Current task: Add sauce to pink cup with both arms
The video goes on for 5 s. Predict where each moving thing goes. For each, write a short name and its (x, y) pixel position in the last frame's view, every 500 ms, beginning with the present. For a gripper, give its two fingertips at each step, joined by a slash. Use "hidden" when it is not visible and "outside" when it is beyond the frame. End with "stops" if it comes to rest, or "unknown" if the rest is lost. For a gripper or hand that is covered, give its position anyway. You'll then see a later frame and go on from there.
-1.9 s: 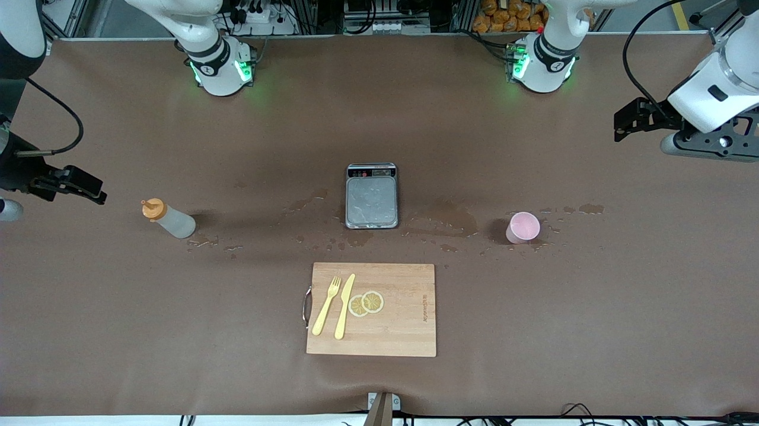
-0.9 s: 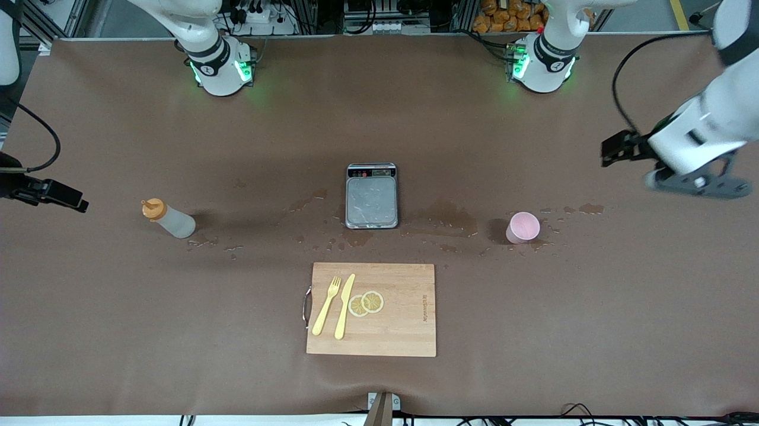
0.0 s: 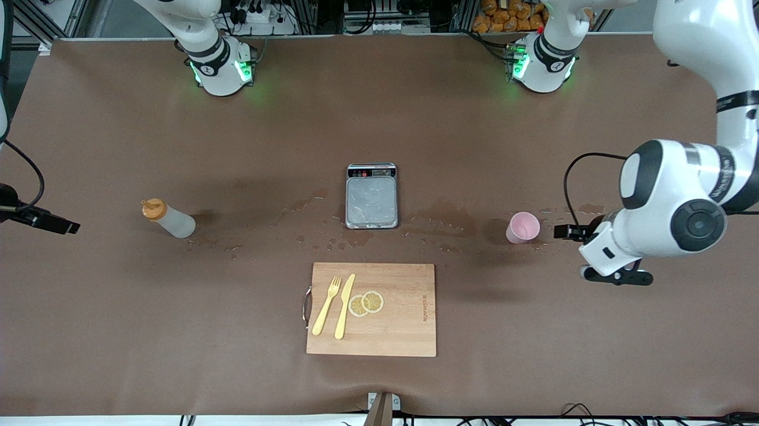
pink cup: (523, 227) (523, 227) (523, 227) (523, 227) (523, 227) (523, 228) (522, 232) (521, 235) (491, 227) (439, 210) (389, 199)
robot's left gripper: (561, 235)/(600, 237) (527, 241)/(561, 242) (522, 236)/(555, 236) (523, 228)/(555, 228) (520, 226)/(553, 226) (520, 225)/(546, 226) (530, 226)/(532, 226) (531, 231)/(532, 231) (515, 234)/(516, 234) (454, 213)/(456, 213) (399, 198)/(401, 197)
robot's right gripper: (40, 214)/(75, 228) (54, 214)/(84, 231) (67, 213)/(84, 234) (92, 209)/(98, 235) (121, 206)/(122, 235) (134, 205)/(132, 235) (149, 203)/(149, 231) (161, 202)/(164, 230) (168, 202)/(172, 229) (173, 206)/(176, 223) (172, 209)/(175, 226)

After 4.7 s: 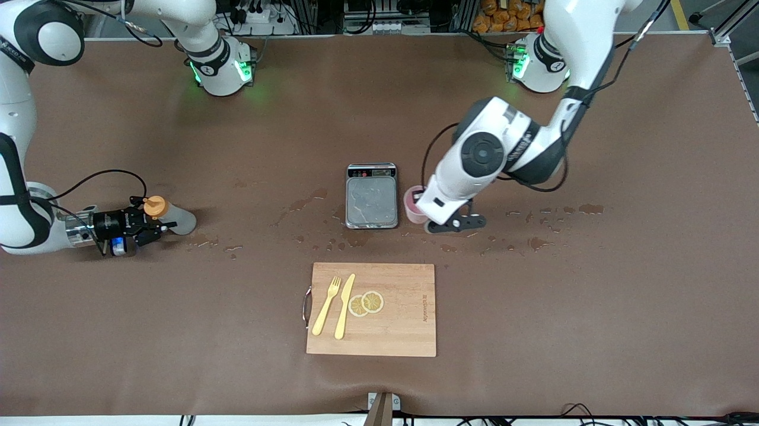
pink cup: (417, 204) (375, 197) (365, 197) (363, 199) hidden hidden (362, 200) stops
sauce bottle with orange cap: (172, 217) (172, 221) (171, 221) (176, 221) (184, 219) (202, 215) (226, 212) (255, 206) (275, 201) hidden hidden
robot's left gripper: (431, 203)/(433, 203) (387, 195)/(388, 194) (375, 191)/(376, 190) (374, 195)/(375, 195) (364, 199)/(379, 194) (356, 205)/(386, 194) (370, 213)/(404, 202) (461, 246)/(499, 237) (529, 247)/(569, 243) (537, 201)/(577, 198) (557, 185)/(599, 182)
robot's right gripper: (173, 207)/(176, 222) (173, 212)/(176, 228) (170, 211)/(175, 228) (176, 211)/(183, 228) (184, 208)/(191, 226) (199, 203)/(205, 221) (224, 199)/(230, 216) (252, 195)/(255, 211) (275, 189)/(277, 204) (278, 186)/(278, 200) (272, 177)/(272, 192)

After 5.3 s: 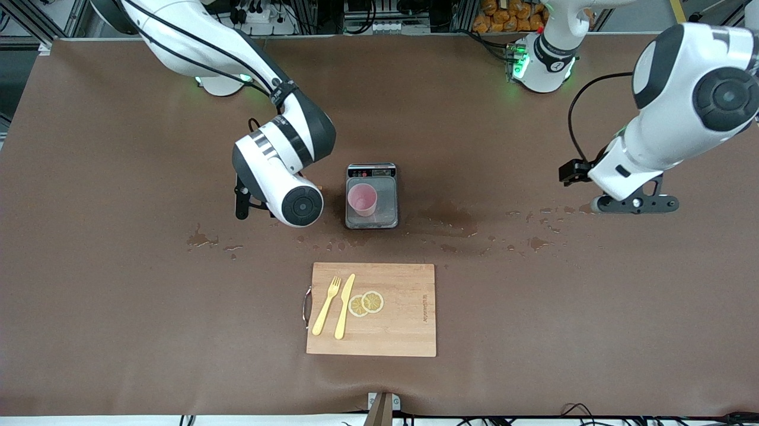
sauce bottle with orange cap: hidden hidden hidden (269, 194) (229, 200) (189, 206) (165, 208) (159, 211) (164, 213) (168, 215) (170, 215)
robot's left gripper: (567, 182)/(611, 182) (577, 165)/(624, 170) (590, 159)/(636, 164) (591, 155)/(638, 160) (596, 154)/(644, 158) (597, 155)/(644, 156) (604, 155)/(651, 158) (606, 155)/(653, 159) (607, 155)/(654, 159) (612, 154)/(661, 159) (624, 152)/(674, 158)
robot's right gripper: (271, 175)/(271, 190) (276, 178)/(274, 191) (279, 179)/(278, 192) (261, 189)/(261, 203) (227, 196)/(229, 210) (183, 201)/(188, 215) (166, 200)/(172, 213) (159, 202)/(164, 214) (165, 205)/(170, 215) (165, 205)/(172, 220) (134, 199)/(146, 226)

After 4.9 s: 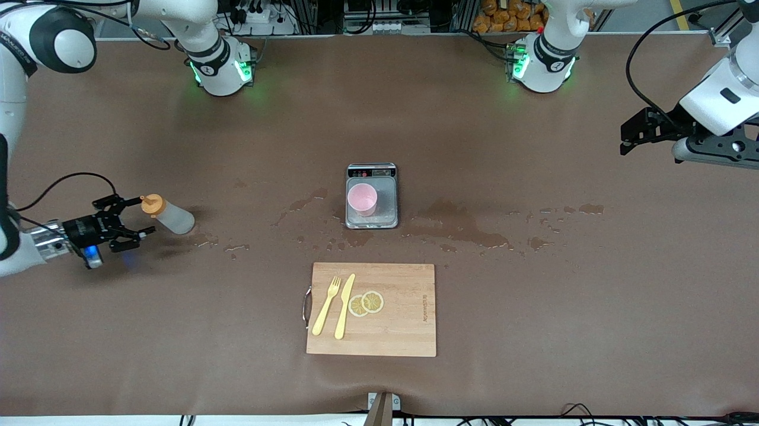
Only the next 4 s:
robot's right gripper: (142, 200)/(154, 227) (110, 199)/(122, 227) (114, 194)/(137, 219) (144, 187)/(176, 205) (140, 175)/(183, 187) (102, 164)/(146, 166) (98, 174)/(142, 174) (78, 184)/(125, 185) (68, 187)/(117, 188)

